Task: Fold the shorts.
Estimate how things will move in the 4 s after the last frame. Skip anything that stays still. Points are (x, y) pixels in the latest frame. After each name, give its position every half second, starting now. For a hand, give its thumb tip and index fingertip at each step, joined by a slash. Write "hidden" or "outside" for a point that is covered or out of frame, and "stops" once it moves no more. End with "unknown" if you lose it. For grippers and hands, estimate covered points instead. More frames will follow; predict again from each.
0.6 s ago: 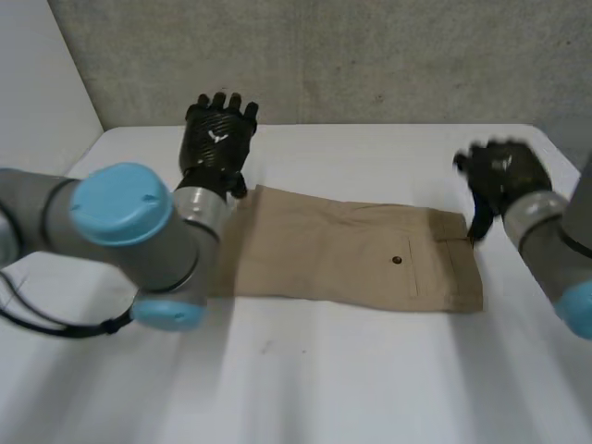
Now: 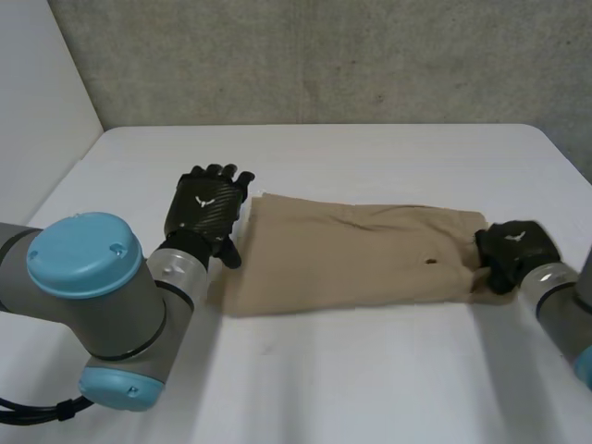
tan shorts: (350, 255) (353, 257) (357, 258) (359, 259) (359, 259) (359, 259) (350, 265) (339, 272) (333, 277)
left robot hand: (235, 264)/(250, 176) (255, 261)/(275, 175) (275, 259)/(300, 174) (287, 251)/(311, 167) (284, 234)/(303, 153) (243, 263)/(256, 183) (249, 252)/(263, 168) (269, 228)/(285, 139) (281, 214)/(298, 122)
right robot hand: (493, 286)/(479, 241) (464, 273)/(447, 214) (435, 261)/(414, 188) (422, 251)/(393, 172) (433, 245)/(387, 173) (379, 234)/(357, 188) (368, 239)/(349, 183) (372, 247)/(349, 173) (375, 252)/(349, 167)

